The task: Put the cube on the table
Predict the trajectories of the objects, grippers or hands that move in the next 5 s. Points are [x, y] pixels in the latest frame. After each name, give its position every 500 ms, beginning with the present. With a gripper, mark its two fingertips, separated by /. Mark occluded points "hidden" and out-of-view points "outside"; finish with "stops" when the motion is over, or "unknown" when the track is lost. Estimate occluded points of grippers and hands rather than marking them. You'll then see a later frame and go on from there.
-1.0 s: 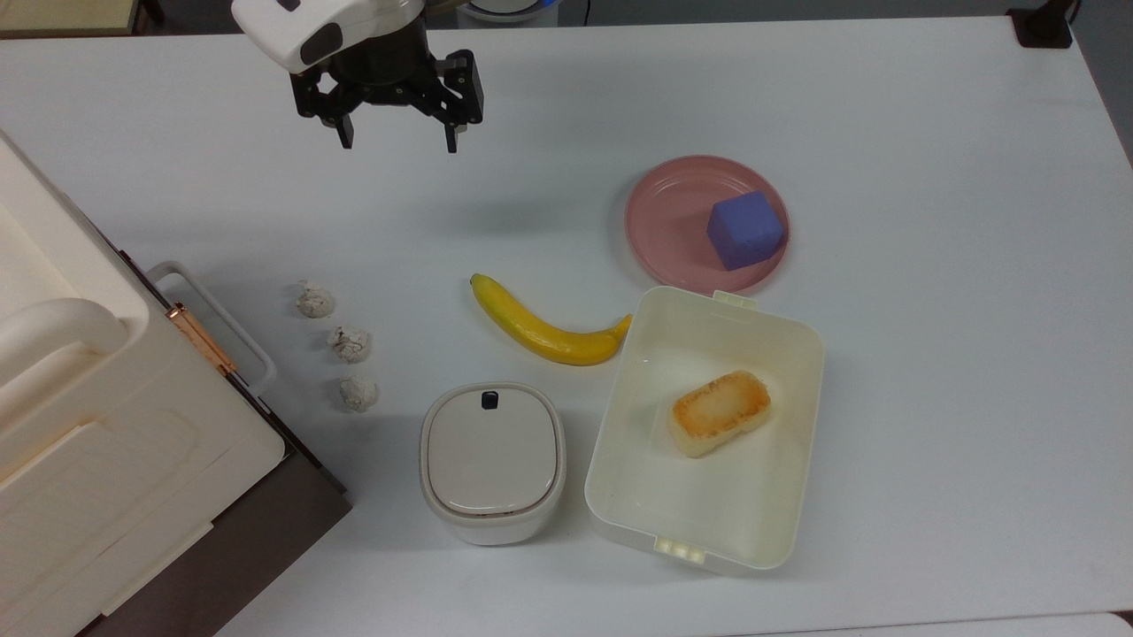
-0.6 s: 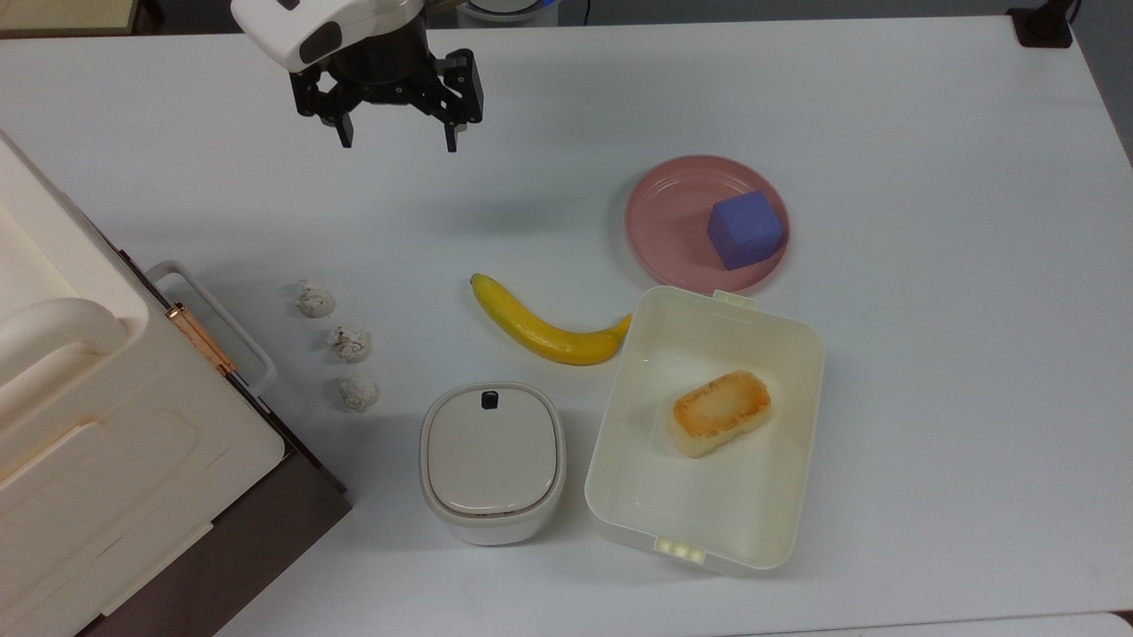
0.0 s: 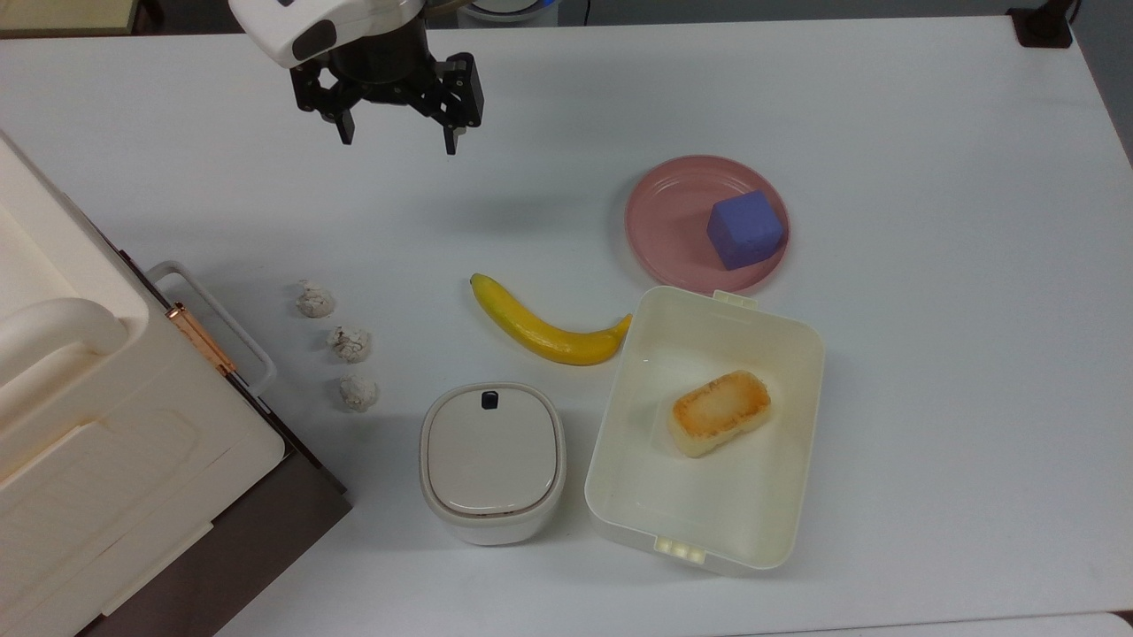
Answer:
purple cube: [745, 230] [745, 230] [745, 230] [745, 230] [745, 230] [745, 230] [748, 229] [751, 232] [709, 244] [585, 255] [535, 259]
gripper: [354, 140]/[449, 148] [356, 138]/[450, 147] [367, 135]/[460, 140] [427, 152]/[513, 145] [543, 160]/[623, 141] [650, 190]/[720, 168] [716, 212]/[780, 192] [722, 237]/[774, 225] [689, 254]/[732, 248] [538, 261]/[583, 255] [485, 263]/[560, 257]

